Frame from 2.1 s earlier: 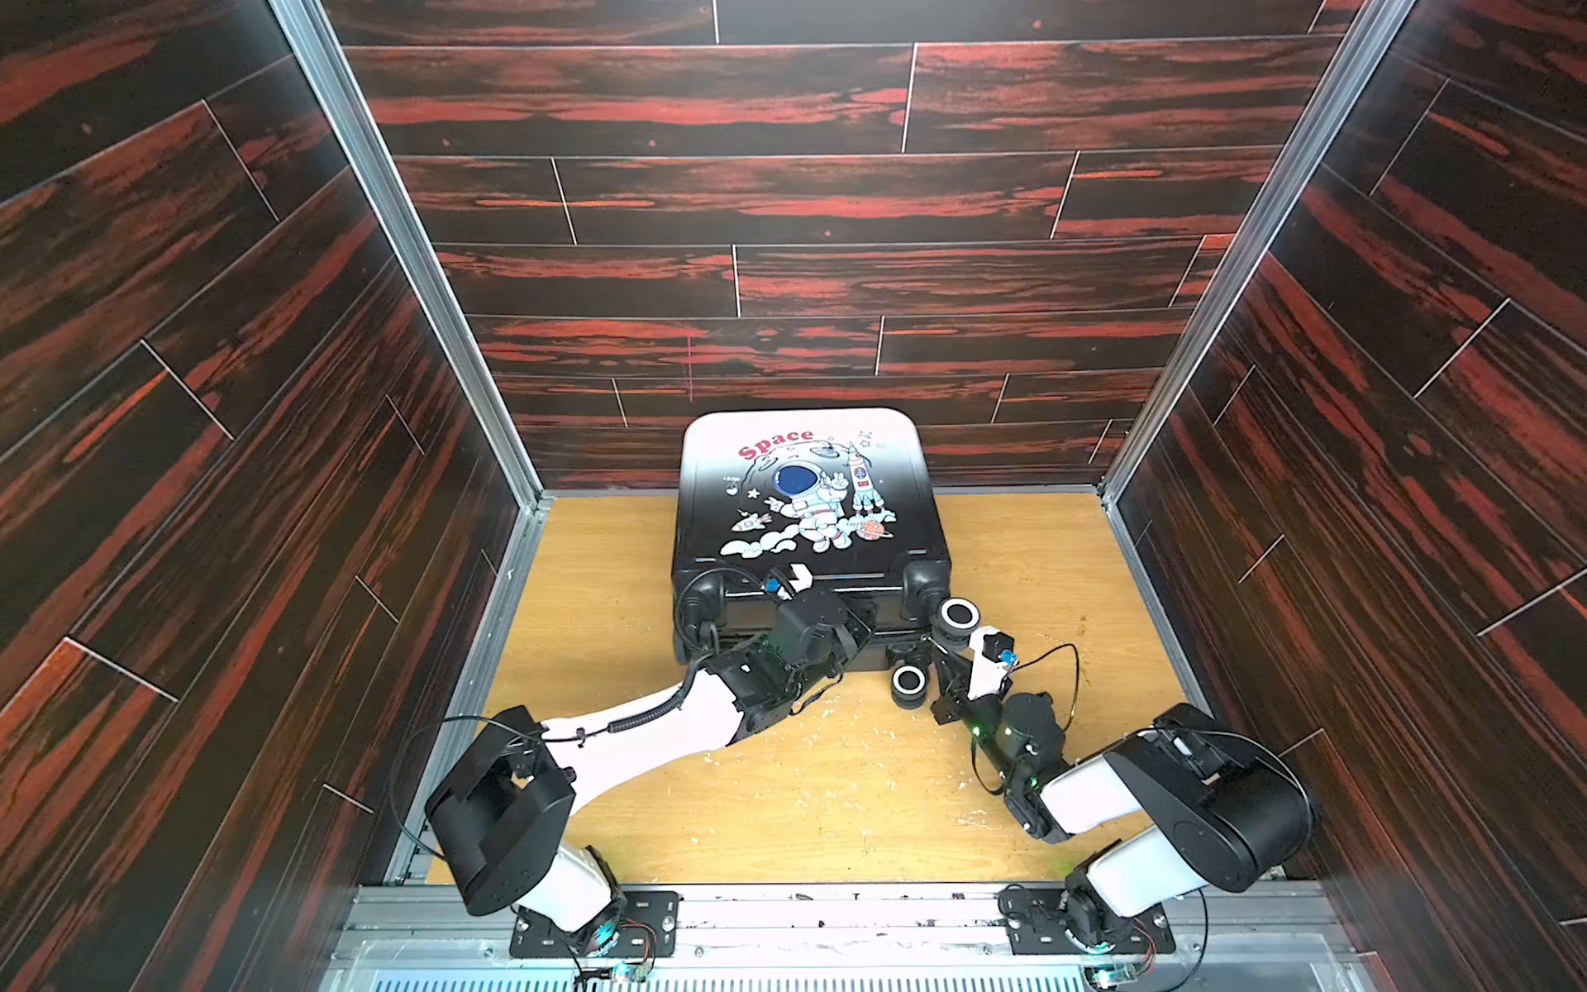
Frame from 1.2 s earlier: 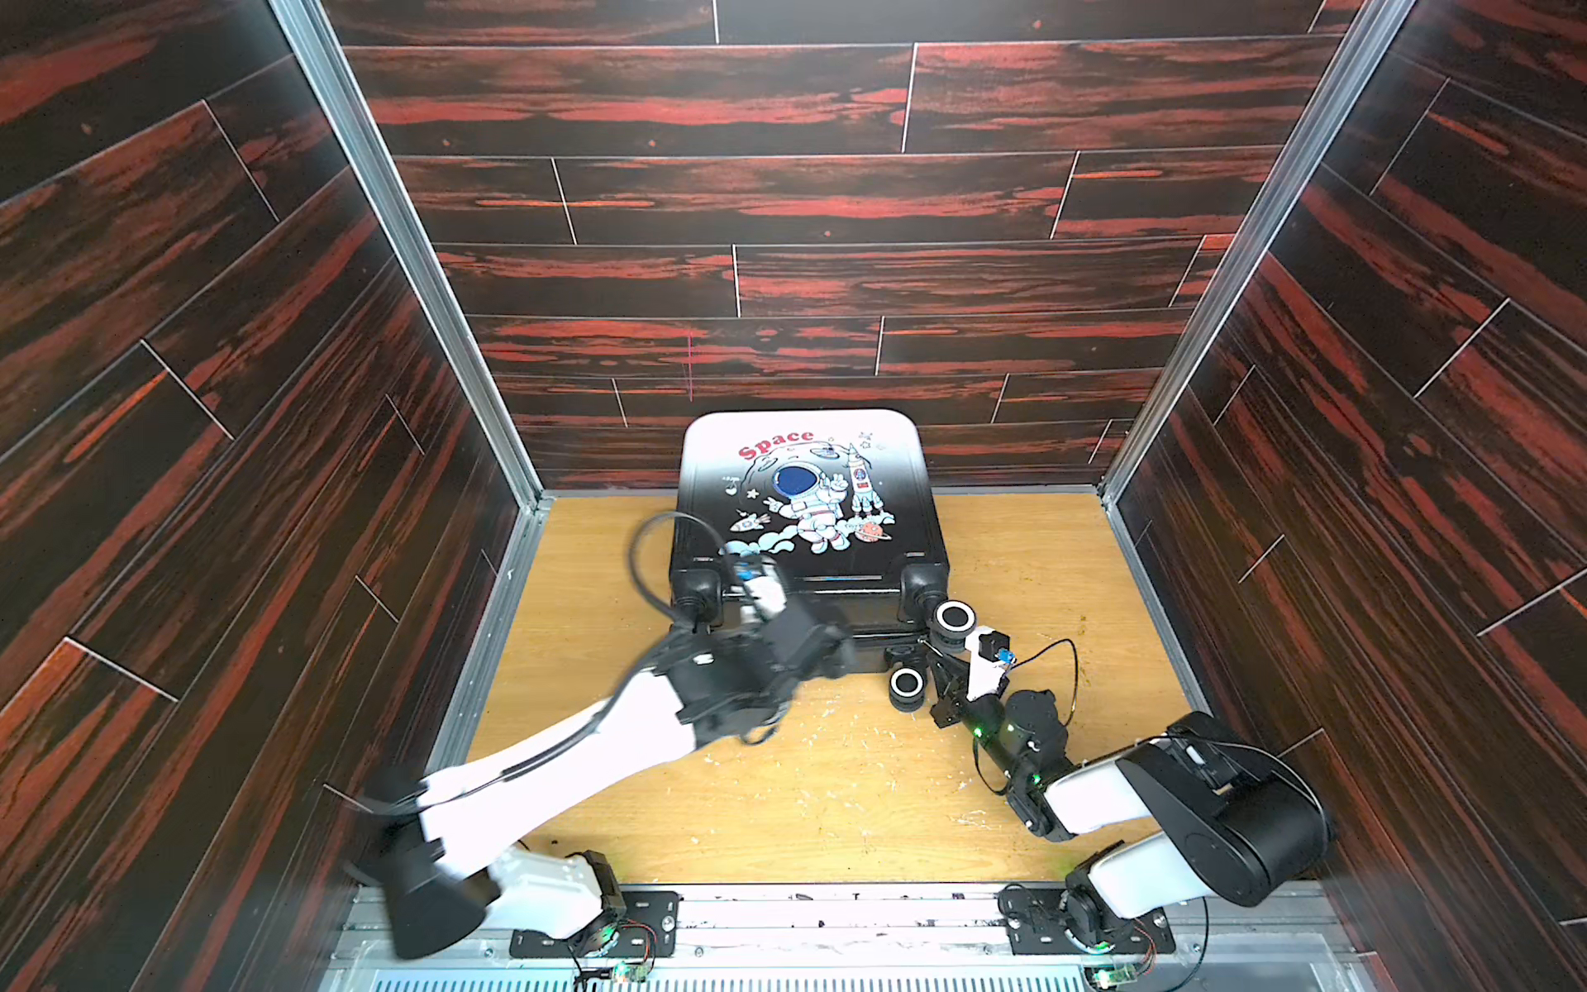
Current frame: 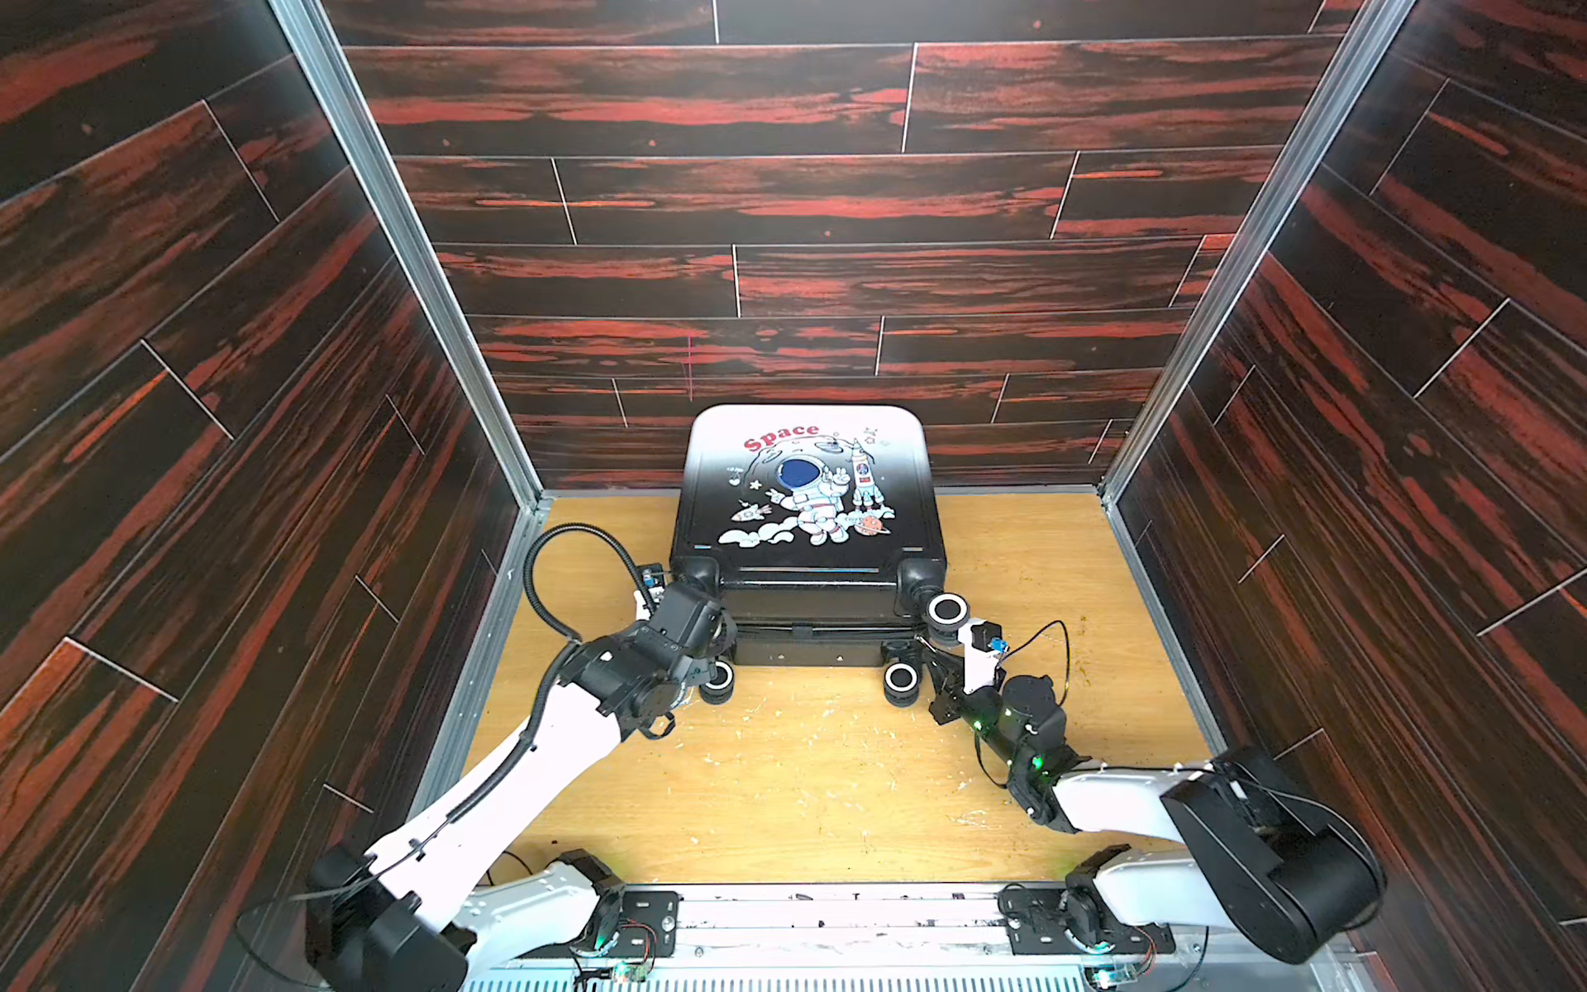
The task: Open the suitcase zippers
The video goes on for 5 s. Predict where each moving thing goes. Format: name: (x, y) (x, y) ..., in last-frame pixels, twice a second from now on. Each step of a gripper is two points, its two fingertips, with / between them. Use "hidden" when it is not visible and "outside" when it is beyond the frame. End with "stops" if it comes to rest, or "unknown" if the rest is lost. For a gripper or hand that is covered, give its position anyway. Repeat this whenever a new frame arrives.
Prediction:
robot's left gripper: (651, 652)/(704, 646) (644, 648)/(715, 645) (663, 630)/(722, 630) (669, 612)/(701, 613) (668, 611)/(700, 612) (677, 607)/(708, 607) (680, 596)/(711, 596) (679, 567)/(753, 577) (858, 628)/(929, 643) (897, 630)/(967, 636) (892, 646)/(937, 651)
robot's right gripper: (923, 652)/(924, 652) (920, 654)/(922, 654) (919, 654)/(920, 654) (921, 652)/(922, 651) (928, 652)/(929, 651) (940, 642)/(940, 641) (938, 613)/(939, 613) (931, 630)/(932, 630) (921, 649)/(922, 648) stops

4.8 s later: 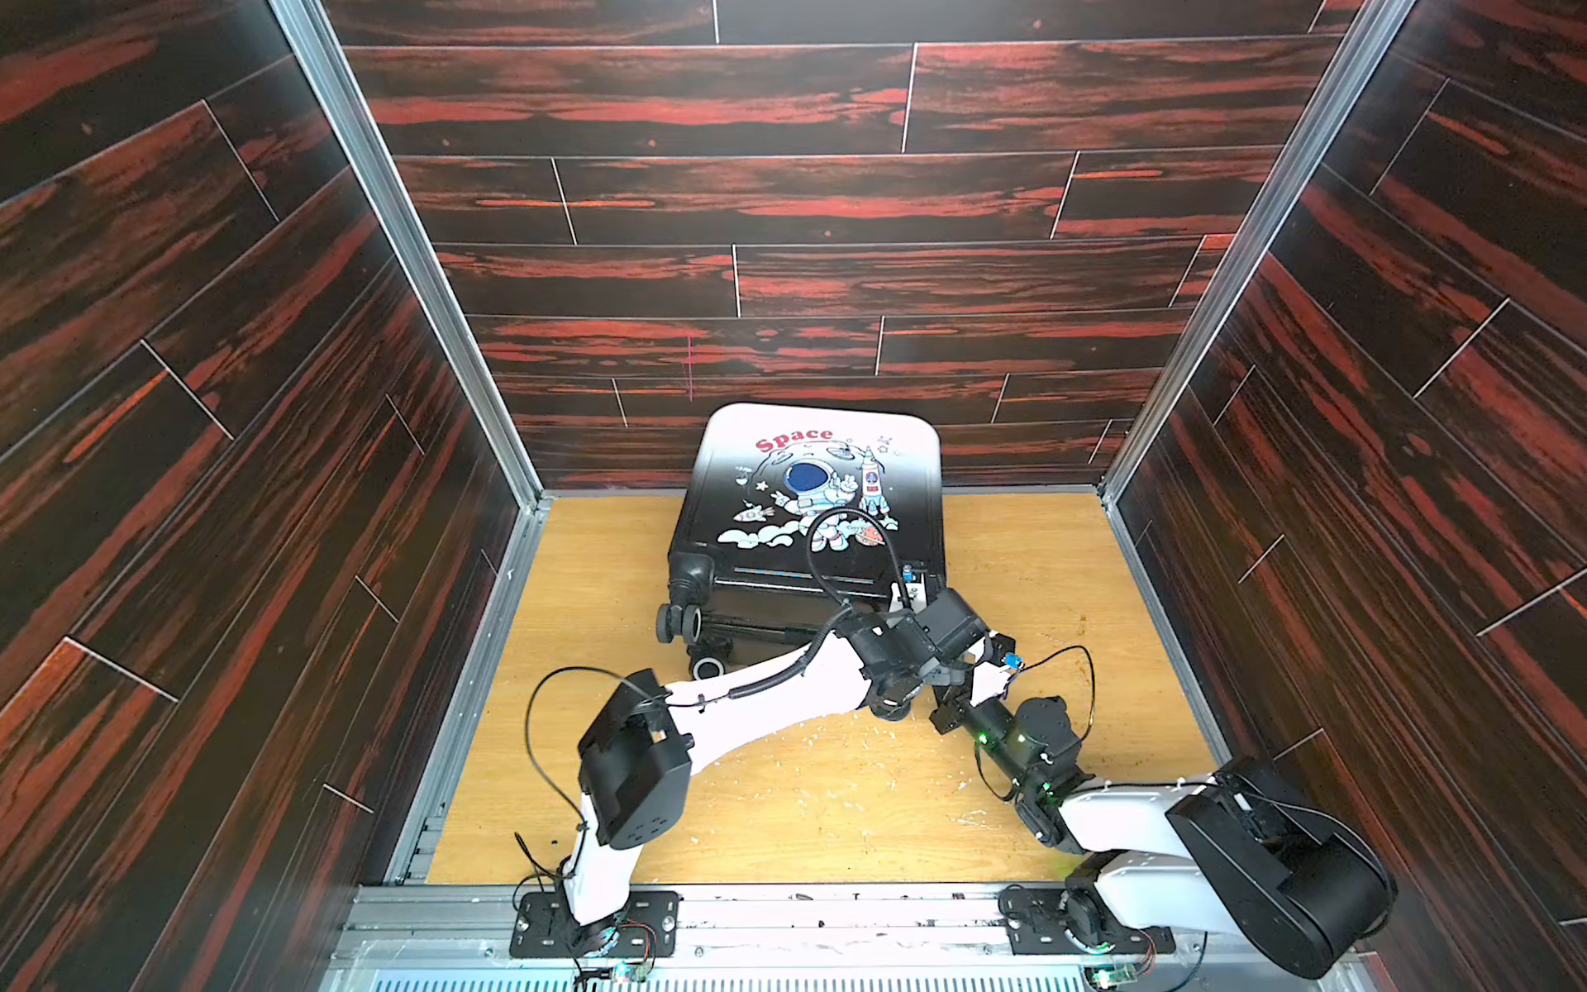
space astronaut suitcase: (808, 538) (805, 542) (800, 545) (795, 549) (791, 551) (784, 556) (783, 570) (796, 581) (829, 558) (833, 552) (823, 563)
robot's left gripper: (889, 644)/(952, 651) (899, 647)/(938, 653) (884, 660)/(921, 666) (866, 653)/(904, 659) (861, 655)/(899, 662) (835, 661)/(872, 669) (798, 700)/(831, 715) (744, 699)/(777, 714) (691, 635)/(728, 650) (591, 623)/(659, 595) (729, 676)/(777, 634)
robot's right gripper: (923, 655)/(924, 654) (920, 661)/(921, 660) (907, 676)/(909, 675) (899, 672)/(900, 671) (909, 675)/(910, 674) (924, 663)/(925, 663) (944, 602)/(945, 602) (985, 561)/(986, 561) (980, 635)/(982, 635) (926, 681)/(927, 680) (867, 704)/(868, 703)

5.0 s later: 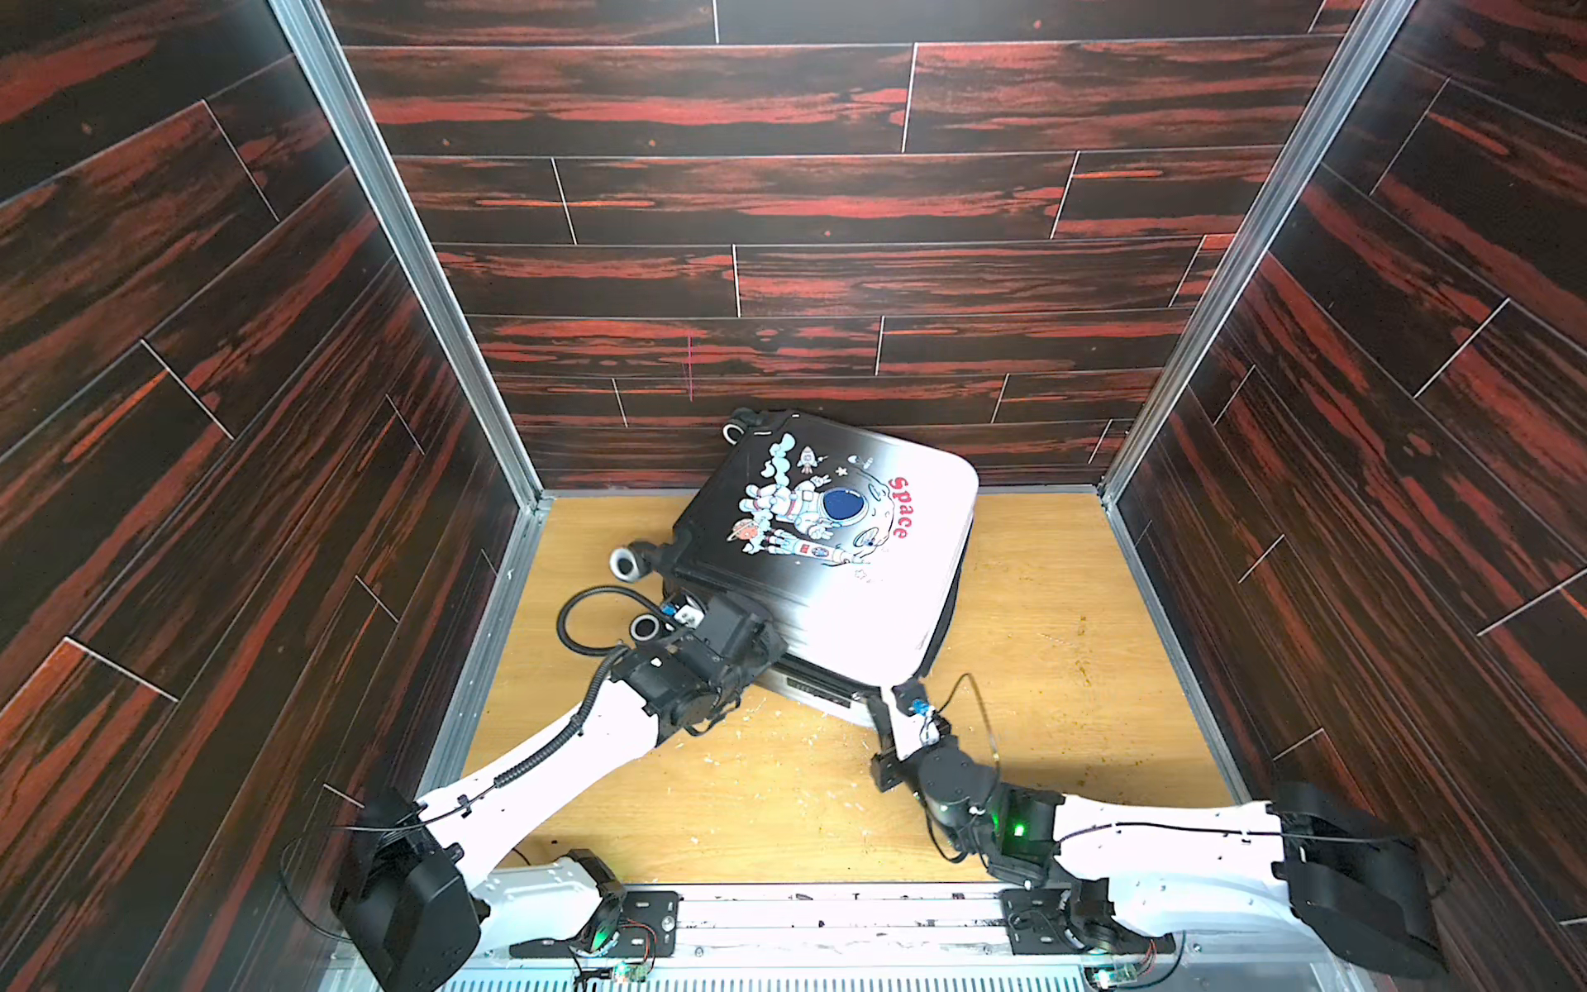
space astronaut suitcase: (823, 563) (823, 568) (823, 568) (825, 571) (827, 573) (827, 574) (818, 580) (801, 600) (798, 611) (821, 589) (831, 575)
robot's left gripper: (729, 676)/(777, 634) (746, 694)/(777, 655) (755, 691)/(776, 661) (763, 706)/(786, 674) (770, 706)/(792, 679) (772, 677)/(774, 674) (745, 679)/(746, 676) (722, 704)/(724, 702) (700, 707)/(703, 705) (695, 631)/(698, 630) (612, 563)/(660, 531)
robot's right gripper: (867, 704)/(868, 703) (858, 714)/(859, 714) (858, 716)/(859, 716) (855, 721)/(856, 720) (853, 723)/(854, 722) (861, 727)/(862, 726) (886, 717)/(887, 717) (950, 639)/(952, 639) (995, 599)/(996, 599) (999, 666)/(1000, 666) (897, 706)/(898, 705)

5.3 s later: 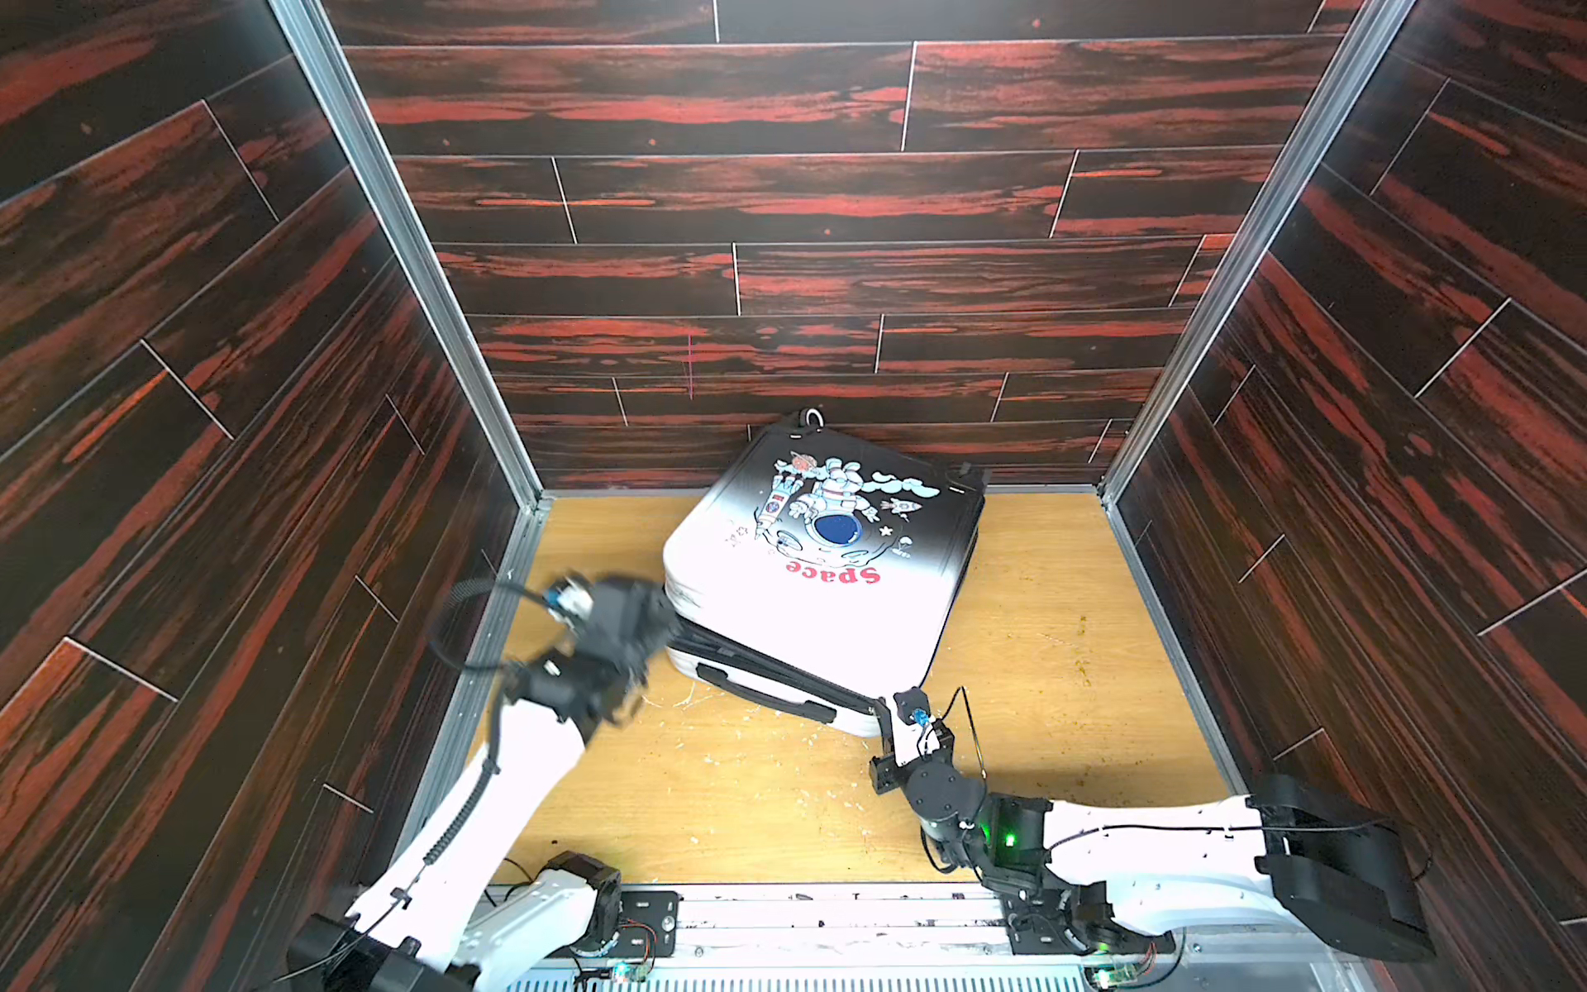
space astronaut suitcase: (823, 575) (821, 575) (818, 575) (811, 580) (789, 570) (759, 588) (759, 588) (766, 591) (813, 611) (890, 632) (890, 632)
robot's left gripper: (626, 649)/(665, 611) (732, 721)/(759, 683) (747, 695)/(749, 690) (738, 700)/(741, 693) (739, 705)/(743, 698) (682, 692)/(711, 670) (561, 515)/(623, 471) (609, 532)/(643, 502) (667, 582)/(693, 550) (714, 659)/(765, 637) (646, 541)/(701, 506)
robot's right gripper: (875, 704)/(876, 703) (869, 698)/(870, 698) (884, 703)/(885, 702) (938, 670)/(939, 670) (941, 606)/(942, 606) (1019, 572)/(1059, 580) (966, 572)/(1000, 578) (935, 559)/(962, 576) (920, 486)/(941, 506) (894, 448)/(917, 457) (987, 485)/(1023, 499)

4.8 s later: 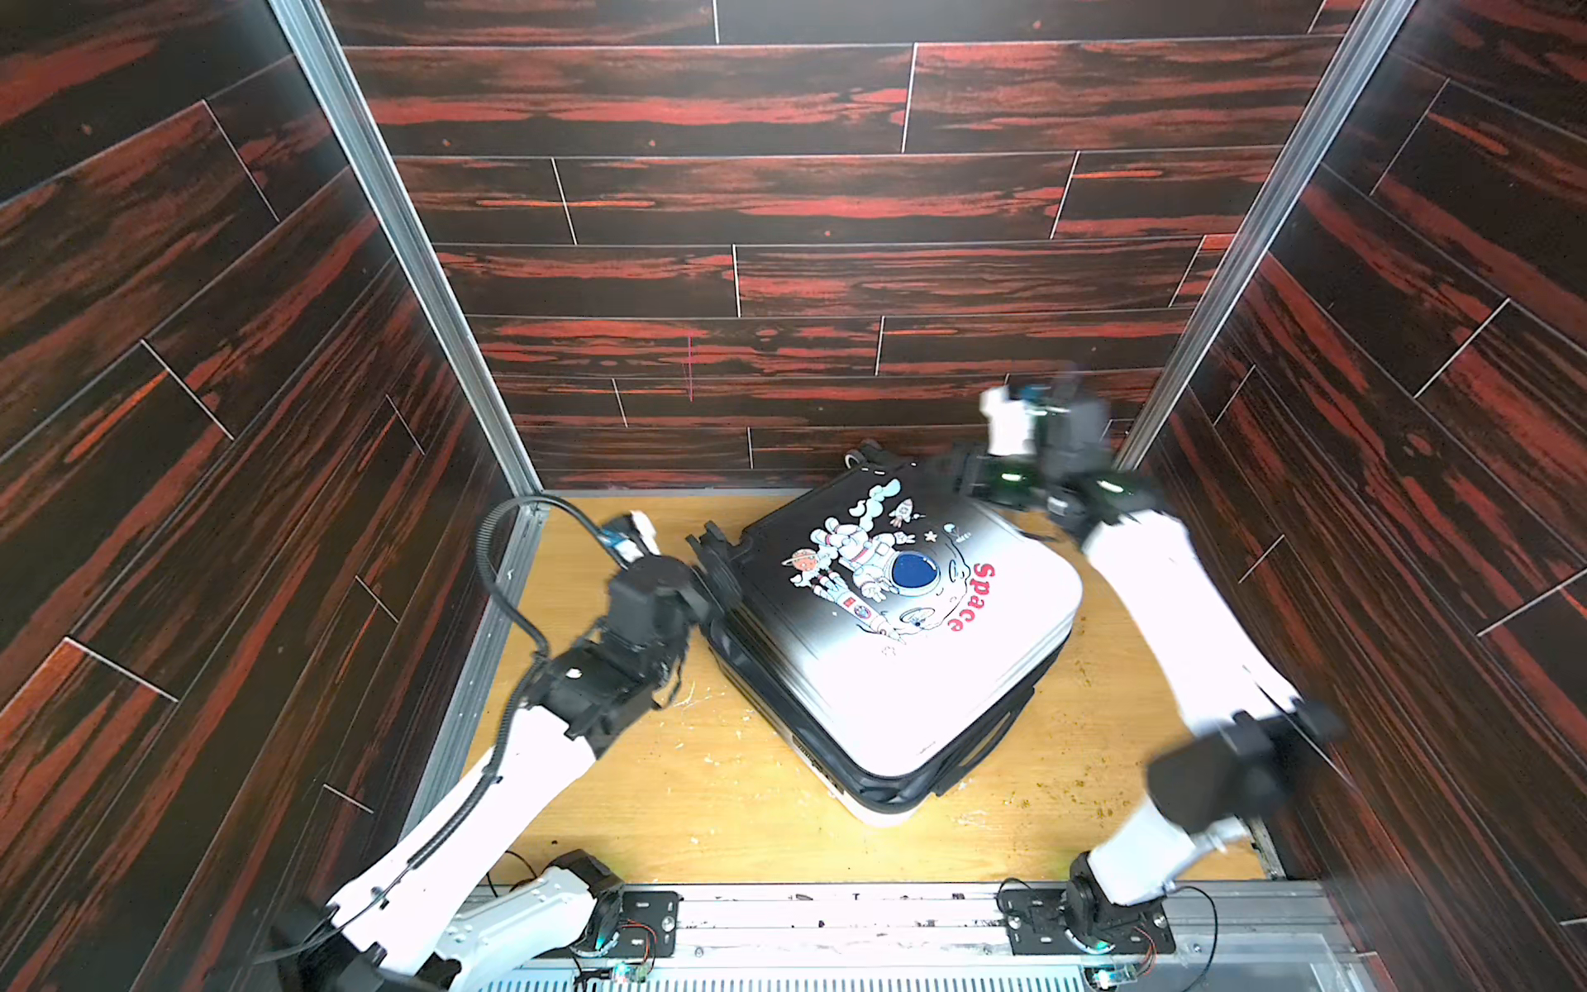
space astronaut suitcase: (890, 632) (890, 632) (890, 632) (882, 631) (867, 613) (839, 571) (838, 561) (838, 560) (821, 516) (831, 487) (831, 479)
robot's left gripper: (673, 575)/(731, 553) (671, 546)/(707, 501) (719, 520)/(727, 493) (714, 520)/(720, 498) (657, 535)/(663, 511) (646, 493)/(653, 466) (650, 442)/(659, 414) (641, 459)/(661, 412) (561, 494)/(610, 436) (611, 558)/(674, 522) (635, 575)/(703, 561)
robot's right gripper: (930, 463)/(964, 474) (981, 568)/(1016, 583) (988, 601)/(1021, 617) (1072, 653)/(1094, 675) (1000, 584)/(1025, 604) (1016, 531)/(1045, 545) (886, 631)/(906, 612) (846, 559)/(871, 535) (867, 363)/(908, 348) (913, 305)/(952, 300) (903, 345)/(942, 339)

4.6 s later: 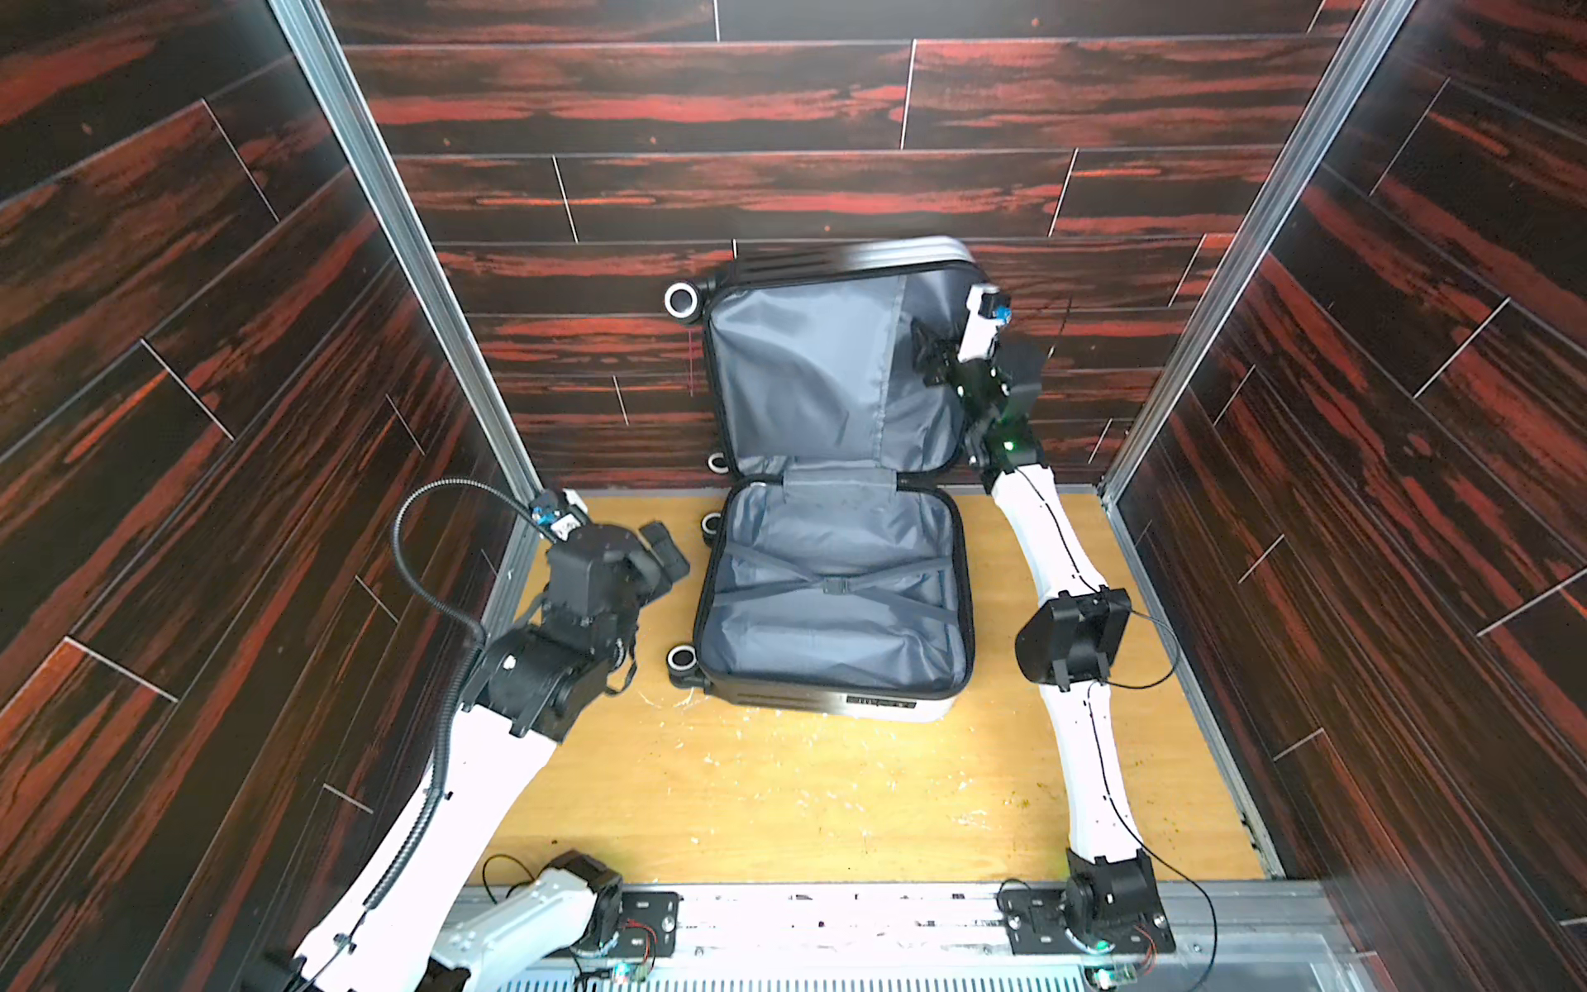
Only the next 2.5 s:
robot's left gripper: (607, 562)/(673, 530) (626, 564)/(696, 549) (526, 625)/(588, 598) (568, 640)/(626, 625) (589, 626)/(647, 620) (589, 626)/(647, 620)
robot's right gripper: (917, 317)/(955, 313) (907, 342)/(946, 334) (1003, 446)/(1066, 443) (1032, 635)/(1092, 647) (1024, 607)/(1080, 609) (1021, 609)/(1077, 610)

